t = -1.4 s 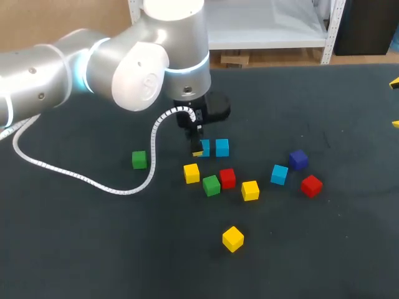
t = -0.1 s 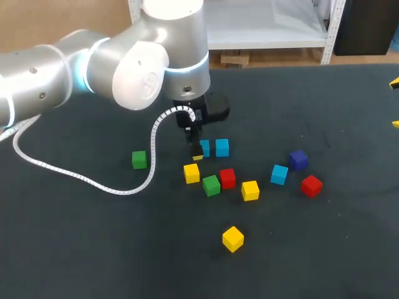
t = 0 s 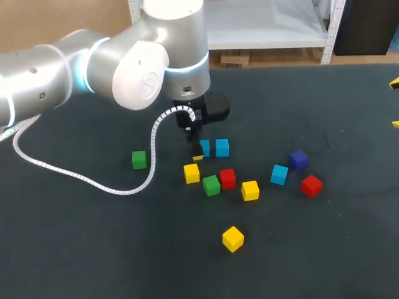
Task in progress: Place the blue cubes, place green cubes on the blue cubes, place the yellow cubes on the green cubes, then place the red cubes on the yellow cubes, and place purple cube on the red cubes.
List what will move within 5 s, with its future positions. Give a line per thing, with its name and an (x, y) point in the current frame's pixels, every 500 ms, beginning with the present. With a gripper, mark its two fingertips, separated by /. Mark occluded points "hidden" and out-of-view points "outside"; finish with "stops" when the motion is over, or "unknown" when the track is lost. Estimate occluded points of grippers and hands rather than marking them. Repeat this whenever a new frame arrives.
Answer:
robot's left gripper: (195, 142)/(198, 157) (188, 127)/(194, 152) (171, 113)/(168, 140) (142, 106)/(135, 134) (128, 101)/(122, 132) stops
robot's right gripper: (394, 122)/(392, 87) (394, 122)/(392, 87) (394, 122)/(392, 87) (394, 122)/(392, 87) (394, 122)/(392, 87) (394, 122)/(392, 87) (365, 131)/(355, 94) (327, 144)/(303, 112) (322, 154)/(286, 134) (301, 164)/(264, 148) (300, 173)/(263, 156)

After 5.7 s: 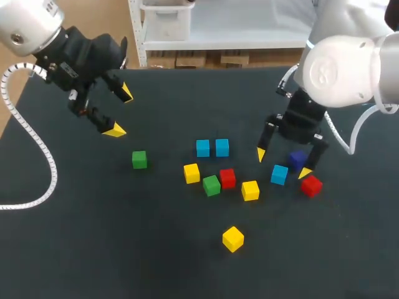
light blue cube: (279, 175) (279, 175) (278, 173) (277, 160) (283, 148) (278, 144) (268, 144) (257, 148) (251, 150) (247, 147) (245, 148)
robot's right gripper: (297, 176)/(261, 160) (293, 174)/(266, 163) (284, 174)/(271, 169) (282, 159)/(272, 151) (289, 150)/(280, 140) (291, 149)/(282, 140) (272, 148)/(266, 139) (258, 154)/(255, 143) (254, 155)/(252, 144) (250, 150)/(249, 139) (248, 152)/(248, 141)

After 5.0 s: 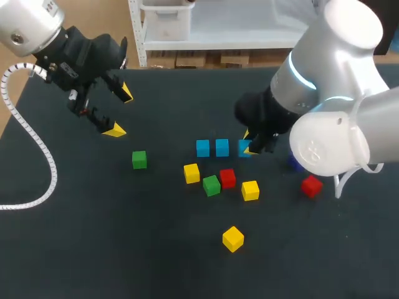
robot's right gripper: (248, 152)/(248, 141) (244, 149)/(243, 139) (244, 150)/(243, 140) (244, 150)/(243, 140) (244, 151)/(243, 141) (244, 151)/(243, 141) (244, 150)/(243, 140) (244, 150)/(243, 140) (244, 150)/(243, 140) (244, 151)/(242, 138) (249, 143)/(248, 134)

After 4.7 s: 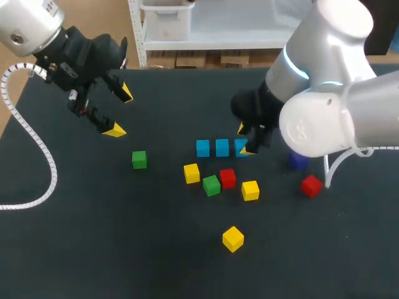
robot's left gripper: (129, 101)/(122, 132) (129, 101)/(122, 132) (129, 101)/(122, 132) (129, 101)/(122, 132) (129, 101)/(122, 132) (129, 101)/(122, 132) (118, 106)/(111, 139) (123, 126)/(114, 159) (136, 136)/(131, 166) (134, 143)/(133, 171) (134, 144)/(133, 172)
robot's right gripper: (244, 152)/(242, 135) (258, 145)/(257, 130) (279, 169)/(271, 137) (316, 170)/(306, 139) (347, 179)/(338, 146) (357, 178)/(347, 146) stops

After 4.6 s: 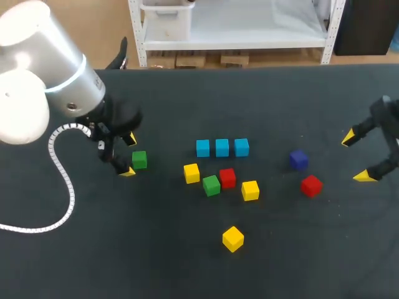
green cube: (140, 159) (142, 157) (144, 154) (156, 148) (182, 138) (203, 132) (212, 133) (213, 136) (213, 138) stops
robot's left gripper: (133, 144)/(131, 172) (135, 144)/(133, 172) (136, 153)/(135, 163) (145, 144)/(145, 153) (174, 129)/(173, 140) (199, 125)/(199, 136) (210, 126)/(210, 136) (207, 130)/(207, 140) stops

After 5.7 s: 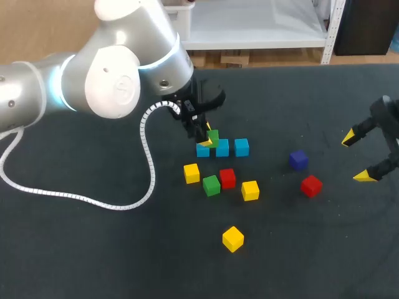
robot's left gripper: (207, 133)/(208, 142) (207, 133)/(207, 142) (207, 133)/(208, 142) (208, 133)/(208, 142) (207, 129)/(208, 148) (201, 121)/(202, 147) (170, 121)/(167, 150) (135, 122)/(127, 153) (122, 122)/(113, 154) (123, 118)/(114, 150) (123, 118)/(114, 150)
robot's right gripper: (356, 177)/(346, 145) (356, 177)/(346, 145) (356, 177)/(346, 145) (356, 177)/(346, 145) (356, 177)/(346, 145) (356, 177)/(346, 145) (356, 177)/(346, 145) (356, 177)/(346, 145) (356, 177)/(346, 145) (356, 177)/(346, 145) (303, 169)/(286, 136)

